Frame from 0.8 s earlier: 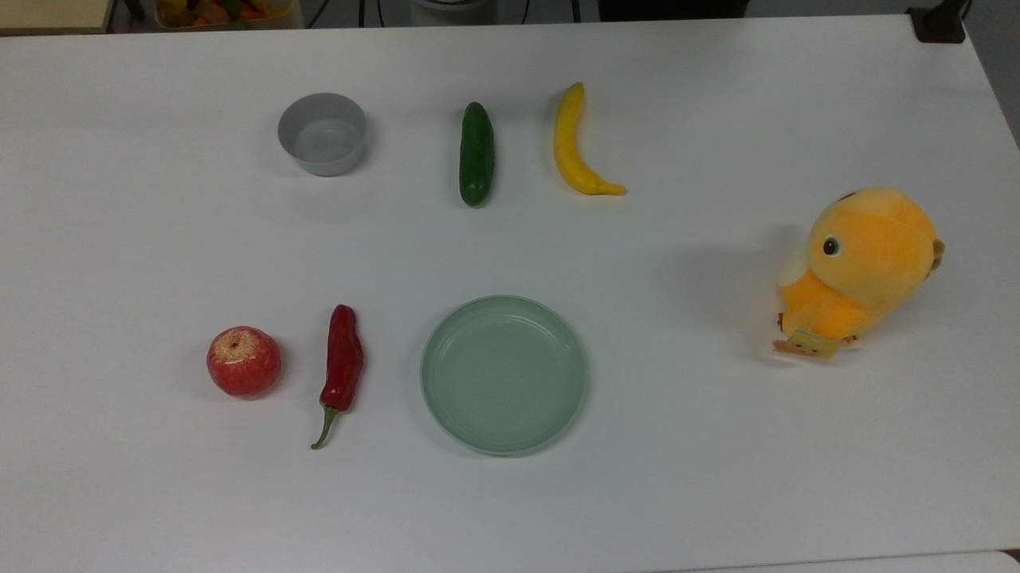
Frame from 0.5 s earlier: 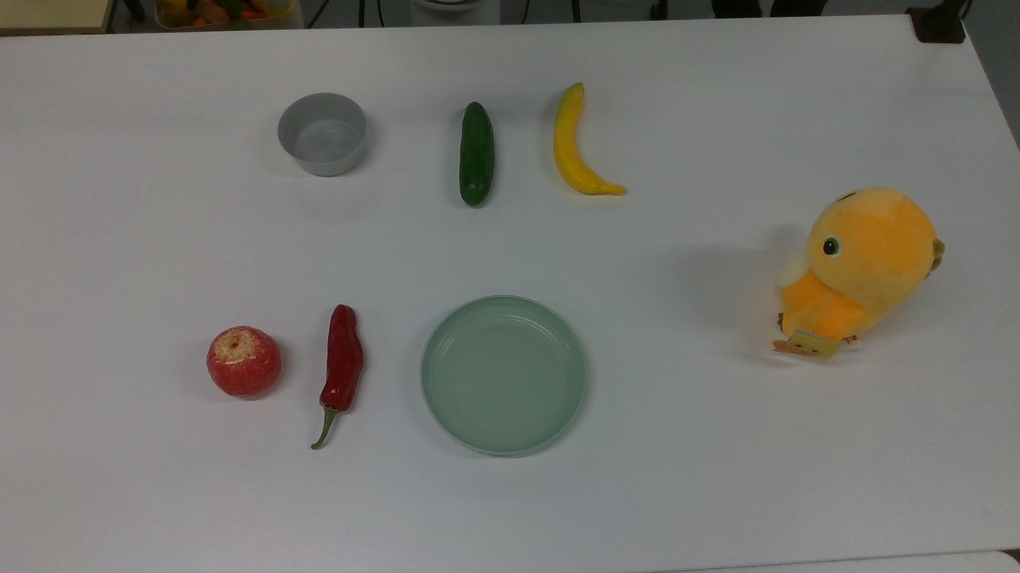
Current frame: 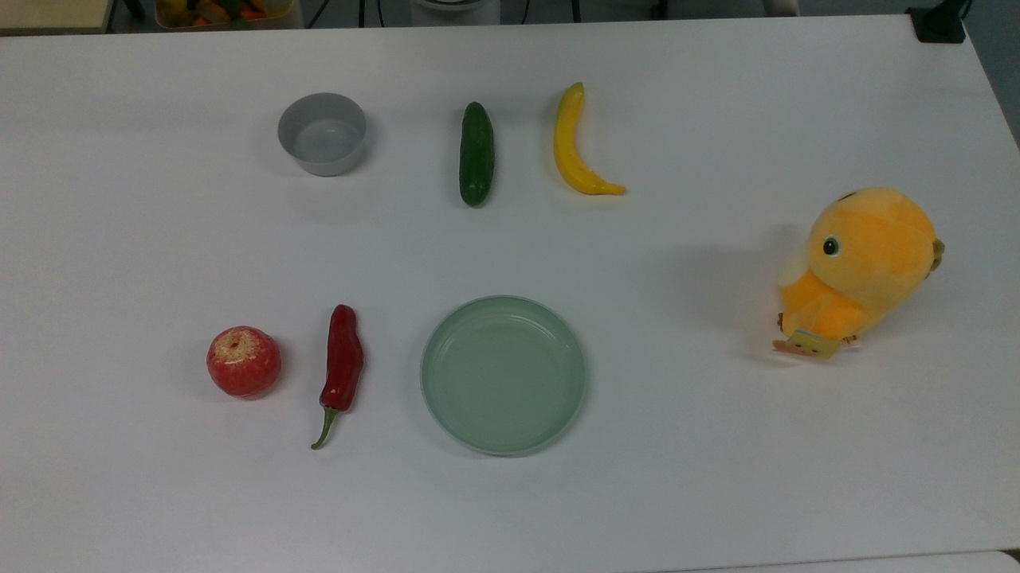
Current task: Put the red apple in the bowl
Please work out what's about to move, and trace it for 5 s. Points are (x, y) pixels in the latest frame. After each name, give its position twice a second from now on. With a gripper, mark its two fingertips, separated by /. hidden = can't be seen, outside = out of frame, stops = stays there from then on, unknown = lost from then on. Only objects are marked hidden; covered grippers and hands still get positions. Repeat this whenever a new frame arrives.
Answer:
red apple: (244, 361) (244, 361) (244, 361) (244, 361) (244, 361) (244, 361) (242, 362) (237, 364) (235, 366) (217, 323) (213, 217)
gripper: outside (342, 15)/(430, 8) (309, 123)/(400, 120) (230, 241)/(319, 247) (212, 320)/(294, 330) (216, 346)/(294, 355) (195, 353)/(274, 362) (199, 356)/(275, 364) (206, 361)/(268, 367) (185, 347)/(251, 354) (167, 203)/(240, 215)

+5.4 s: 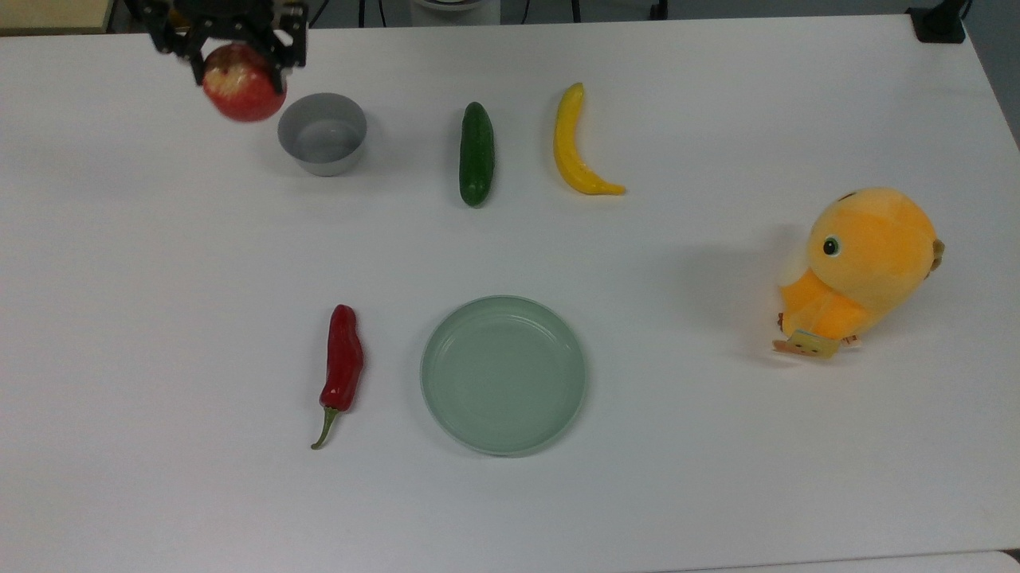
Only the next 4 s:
red apple: (242, 81) (303, 47) (322, 77) (320, 109) (312, 126) (315, 127) stops
gripper: (207, 82)/(276, 89) (276, 44)/(335, 44) (296, 76)/(350, 76) (294, 109)/(347, 109) (286, 123)/(339, 123) (284, 124)/(342, 123) (273, 111)/(341, 111) (282, 9)/(368, 9) outside

